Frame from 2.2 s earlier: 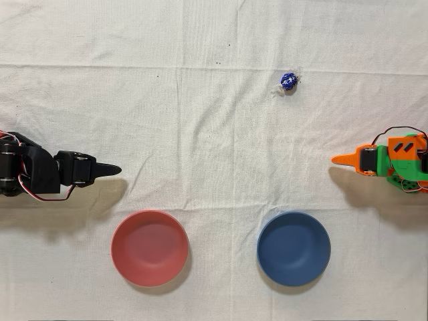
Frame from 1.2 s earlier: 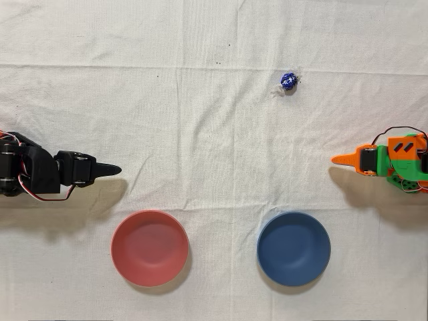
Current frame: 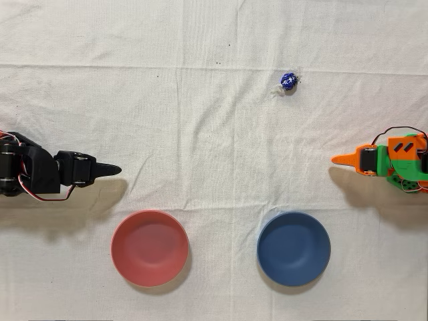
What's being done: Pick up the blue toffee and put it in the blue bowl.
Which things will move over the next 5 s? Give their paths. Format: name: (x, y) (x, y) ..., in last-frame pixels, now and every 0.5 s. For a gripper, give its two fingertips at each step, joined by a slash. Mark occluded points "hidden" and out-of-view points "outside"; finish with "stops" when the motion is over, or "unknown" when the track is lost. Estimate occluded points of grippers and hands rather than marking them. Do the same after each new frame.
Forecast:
gripper: (332, 161)/(332, 161) (332, 161)/(332, 161) (330, 158)/(330, 158) (318, 142)/(318, 142) (310, 117)/(310, 117) (312, 100)/(312, 100) (306, 76)/(302, 71) (303, 79)/(287, 60) (300, 85)/(285, 68) (293, 84)/(278, 69) (286, 84)/(277, 74)

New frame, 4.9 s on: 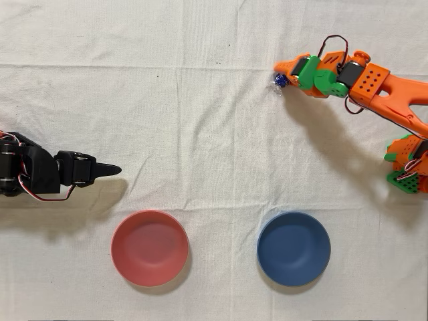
blue wrapped toffee: (281, 80) (281, 81) (295, 91) (302, 150) (292, 207) (291, 250) (285, 254) (280, 258) stops
gripper: (287, 83)/(276, 72) (286, 83)/(277, 75) (299, 93)/(290, 86) (302, 151)/(292, 150) (292, 210)/(283, 215) (293, 249)/(285, 257) (299, 251)/(292, 260) (301, 245)/(283, 265) (301, 237)/(290, 250) (304, 194)/(304, 194) (326, 168)/(326, 168)

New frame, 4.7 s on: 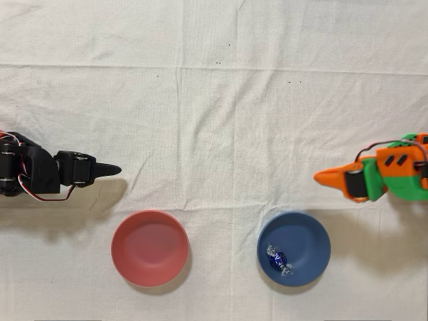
gripper: (315, 178)/(314, 178) (327, 169)/(327, 169) (326, 165)/(326, 165) (324, 161)/(324, 161) (331, 163)/(331, 163) stops

